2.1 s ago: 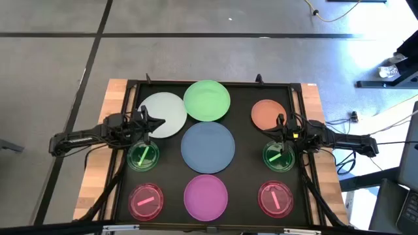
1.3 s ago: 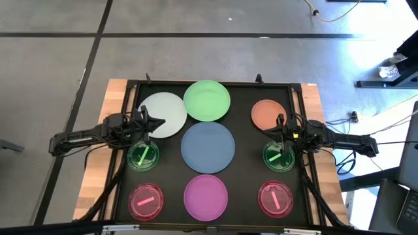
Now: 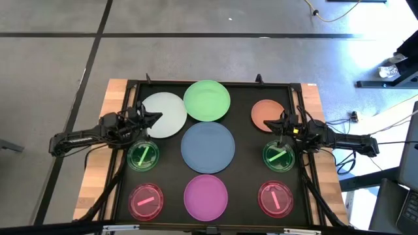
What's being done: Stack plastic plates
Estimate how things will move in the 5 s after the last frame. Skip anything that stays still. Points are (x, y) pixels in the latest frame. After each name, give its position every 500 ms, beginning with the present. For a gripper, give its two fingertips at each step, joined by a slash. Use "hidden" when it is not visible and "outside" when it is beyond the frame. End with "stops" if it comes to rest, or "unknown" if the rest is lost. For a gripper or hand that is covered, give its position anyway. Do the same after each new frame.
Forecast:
light green plate: (207, 101) (207, 101) (207, 101) (207, 101) (207, 101) (208, 100) (210, 100) (213, 99) (212, 115) (209, 142) (210, 142)
left gripper: (162, 113)/(163, 114) (162, 110)/(162, 111) (161, 107)/(162, 109) (162, 108)/(163, 110) (163, 109)/(163, 111) (163, 110)/(164, 111) (161, 105)/(162, 107) (159, 101)/(160, 103) (157, 98)/(158, 99) (155, 95)/(156, 97) (155, 95)/(156, 97)
right gripper: (263, 121)/(263, 122) (256, 118)/(256, 121) (248, 116)/(247, 119) (239, 114)/(237, 118) (229, 111)/(227, 118) (222, 110)/(219, 117) (224, 112)/(222, 117) (226, 114)/(224, 117) (227, 128)/(226, 131) (228, 150)/(227, 153) (227, 151)/(225, 155)

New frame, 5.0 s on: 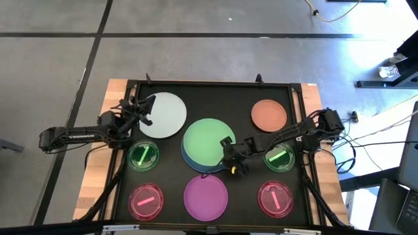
light green plate: (210, 142) (209, 142) (209, 142) (209, 142) (208, 141) (216, 127) (223, 111) (224, 105) (226, 103) (223, 108) (224, 107)
blue plate: (208, 148) (208, 147) (208, 147) (208, 147) (208, 147) (216, 139) (222, 132) stops
left gripper: (155, 95)/(156, 97) (159, 102)/(160, 104) (164, 104)/(166, 110) (170, 104)/(173, 112) (173, 106)/(175, 112) (173, 106)/(175, 112) (173, 105)/(175, 112) (173, 105)/(175, 112) (178, 107)/(180, 114) (183, 110)/(185, 116) (195, 115)/(196, 122)
right gripper: (227, 151)/(225, 155) (226, 148)/(225, 155) (233, 150)/(231, 159) (231, 153)/(228, 161) (227, 153)/(227, 159) (228, 144)/(228, 148) (230, 130)/(228, 132) (230, 120)/(228, 123) stops

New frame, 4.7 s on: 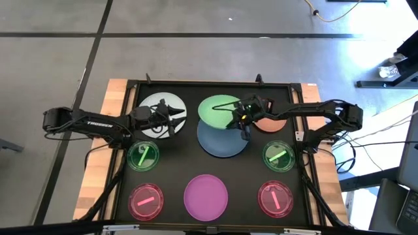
light green plate: (221, 112) (226, 103) (230, 99) (230, 101) (229, 106) stops
blue plate: (223, 133) (223, 134) (223, 135) (223, 137) (221, 146) (217, 151) stops
left gripper: (185, 110)/(187, 117) (201, 118)/(202, 125) (212, 125)/(213, 132) (213, 131)/(213, 136) (209, 140)/(208, 143) (201, 146)/(200, 150) (190, 144)/(191, 151) (181, 138)/(185, 145) (174, 131)/(179, 137) (164, 128)/(168, 133) (159, 128)/(162, 131)
right gripper: (229, 125)/(227, 127) (232, 115)/(231, 118) (234, 110)/(233, 112) (235, 111)/(234, 113) (233, 116)/(232, 118) (230, 119)/(229, 122) (229, 117)/(228, 122) (233, 121)/(231, 128) (238, 133)/(236, 141) (238, 149)/(237, 157) (238, 148)/(237, 156)

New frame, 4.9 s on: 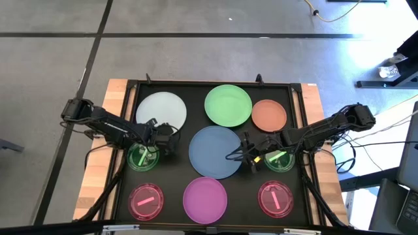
white plate: (161, 114) (165, 114) (175, 117) (195, 123) (205, 132) (216, 140) (218, 143) (217, 145) (217, 148) (216, 151) (216, 151)
left gripper: (159, 128)/(161, 131) (162, 128)/(165, 130) (170, 130)/(172, 133) (183, 138)/(185, 141) (192, 147)/(194, 149) (201, 155)/(203, 157) (206, 158)/(207, 161) (208, 159)/(209, 162) (209, 161)/(210, 164) (208, 162)/(207, 169) (201, 153)/(200, 159)
right gripper: (238, 148)/(237, 156) (236, 149)/(236, 156) (235, 149)/(235, 156) (235, 148)/(236, 156) (241, 148)/(242, 156) (248, 147)/(248, 156) (250, 147)/(251, 156) (250, 147)/(251, 156) (250, 147)/(251, 156) (250, 147)/(251, 156) (248, 142)/(249, 151)

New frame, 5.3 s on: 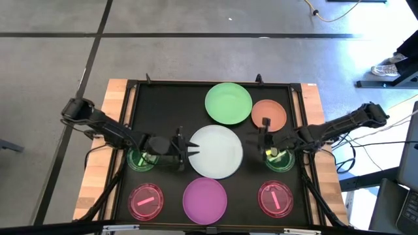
light green plate: (229, 103) (229, 103) (229, 103) (230, 102) (231, 100) (232, 99) (221, 121) (219, 140) (220, 142) (221, 147) (221, 151)
right gripper: (246, 134)/(246, 142) (235, 127)/(234, 135) (238, 120)/(234, 127) (238, 119)/(235, 125) (238, 119)/(236, 123) (238, 118)/(236, 121) (233, 141)/(232, 143) (235, 158)/(234, 161) (235, 161)/(234, 164) (236, 166)/(235, 168) (236, 169)/(235, 172)

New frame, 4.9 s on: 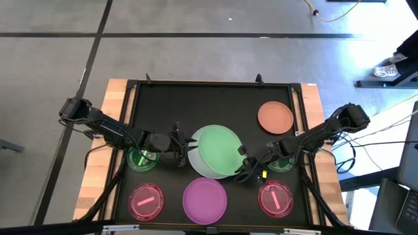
light green plate: (221, 151) (220, 152) (218, 152) (218, 152) (218, 152) (218, 152) (218, 152) (217, 152) (215, 151) (212, 147) (210, 146)
right gripper: (236, 169)/(235, 172) (235, 169)/(234, 172) (235, 168)/(234, 172) (234, 166)/(235, 172) (236, 164)/(237, 172) (244, 164)/(244, 172) (240, 166)/(242, 172) (238, 166)/(240, 172) (236, 166)/(237, 171) (233, 164)/(234, 169) (230, 164)/(232, 169)

